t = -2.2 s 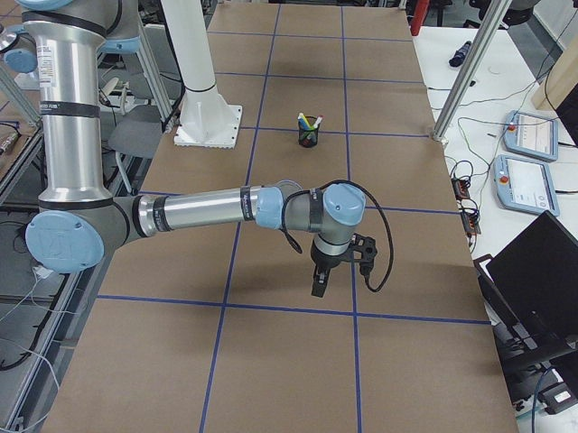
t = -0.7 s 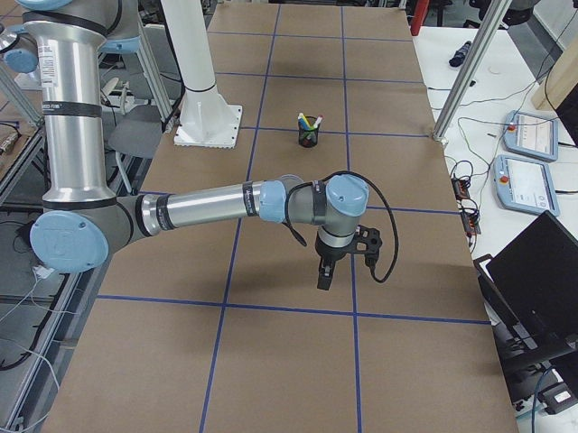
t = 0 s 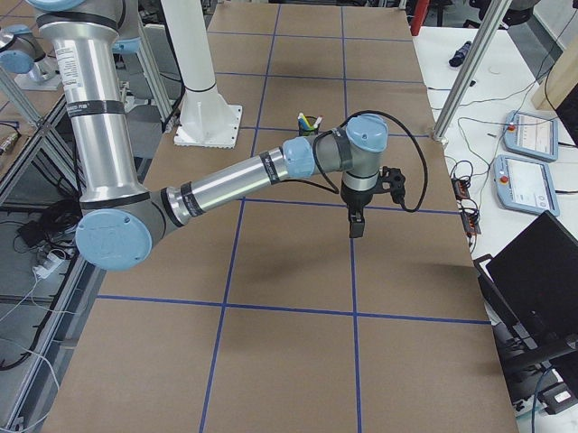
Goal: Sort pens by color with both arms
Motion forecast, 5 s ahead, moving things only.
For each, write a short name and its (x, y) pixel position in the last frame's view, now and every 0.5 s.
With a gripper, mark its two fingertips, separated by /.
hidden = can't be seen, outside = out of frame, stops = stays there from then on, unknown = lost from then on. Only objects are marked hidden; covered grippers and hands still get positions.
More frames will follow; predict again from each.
robot's right gripper: (350, 210)/(353, 237) (351, 167)/(353, 192) (341, 121)/(340, 142) (314, 110)/(313, 129) (297, 107)/(297, 120) (293, 106)/(298, 116) (292, 100)/(300, 109) (290, 103)/(303, 108) (292, 111)/(305, 115) (295, 114)/(307, 117) (298, 115)/(307, 117)

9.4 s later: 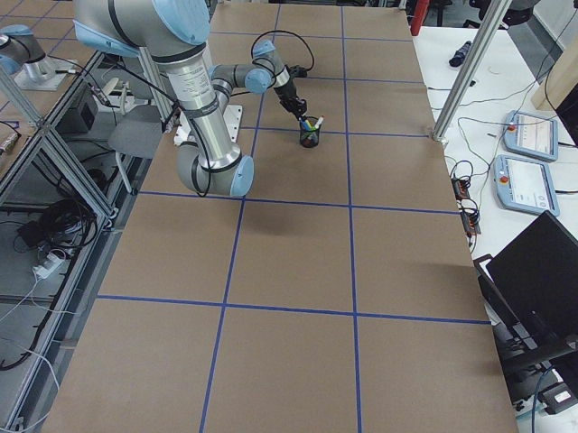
blue marker pen: (309, 129) (309, 128) (310, 126) (311, 122) (311, 114) (316, 107) (331, 102) (350, 106) (372, 123) (380, 132) (387, 140)
robot's right gripper: (300, 120)/(305, 121) (301, 119)/(304, 120) (302, 116)/(305, 117) (304, 112)/(307, 112) (305, 105)/(307, 106) (304, 91)/(307, 93) (317, 83)/(319, 85) (343, 96)/(345, 98) (366, 117)/(367, 119) (377, 133)/(378, 135) (380, 134)/(381, 137)

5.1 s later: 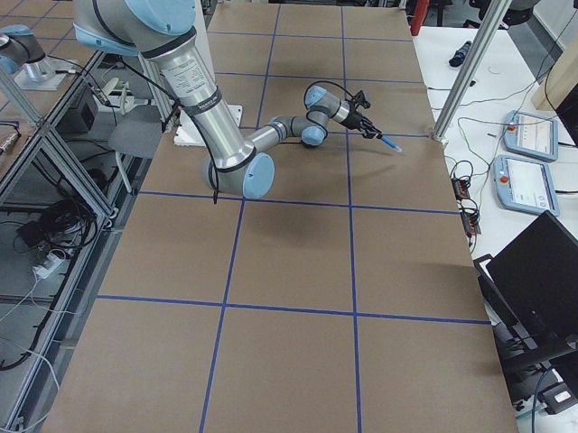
blue marker pen: (389, 143) (387, 143) (384, 144) (382, 146) (380, 148) stops
robot's left gripper: outside outside outside outside outside outside/(359, 2) (362, 16)/(360, 25) (356, 33)/(354, 41) (352, 50)/(352, 60) (349, 72)/(350, 83) (338, 91)/(339, 101)
robot's right gripper: (380, 135)/(381, 137) (379, 134)/(380, 137) (376, 135)/(377, 138) (373, 131)/(376, 137) (375, 112)/(381, 127) (394, 101)/(401, 119) (402, 112)/(404, 130) (391, 151)/(392, 170) (375, 165)/(374, 184) (370, 163)/(368, 184) (369, 162)/(366, 183)

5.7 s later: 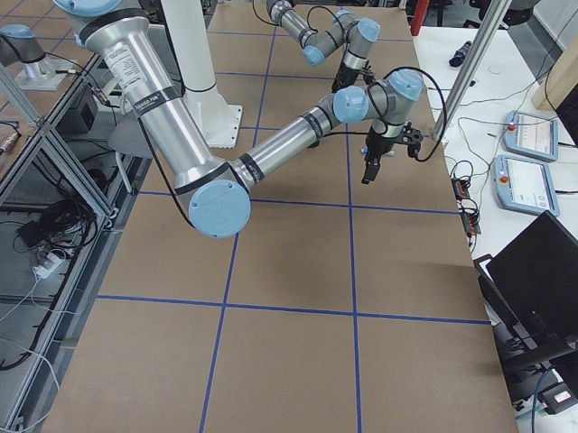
robot's left gripper: (330, 104)/(333, 114) (327, 109)/(329, 117) (326, 114)/(327, 119) (326, 116)/(327, 120) (326, 116)/(327, 120) (327, 117)/(327, 121) (327, 118)/(327, 120) (326, 117)/(326, 117) (327, 113)/(328, 120) (325, 113)/(327, 123) (324, 118)/(324, 123)

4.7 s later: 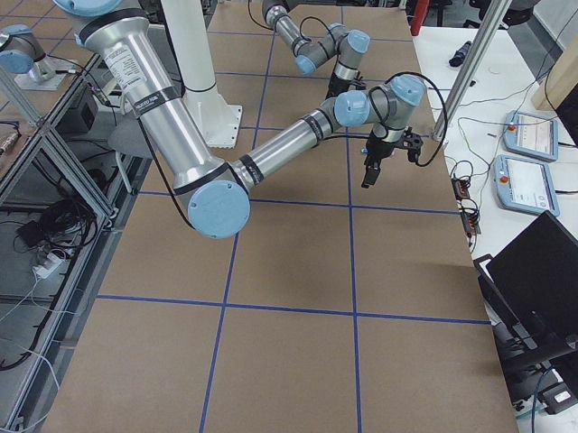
red and white marker pen: hidden hidden hidden hidden hidden (331, 97) (344, 90) (354, 84) hidden hidden hidden
robot's left gripper: (324, 115)/(326, 124) (324, 119)/(324, 123) (324, 120)/(324, 123) (323, 120)/(324, 122) (328, 114)/(329, 115) (335, 96)/(335, 98) (343, 78)/(344, 80) (370, 72)/(371, 73) (386, 78)/(387, 79) (382, 89)/(383, 91) (383, 97)/(384, 99)

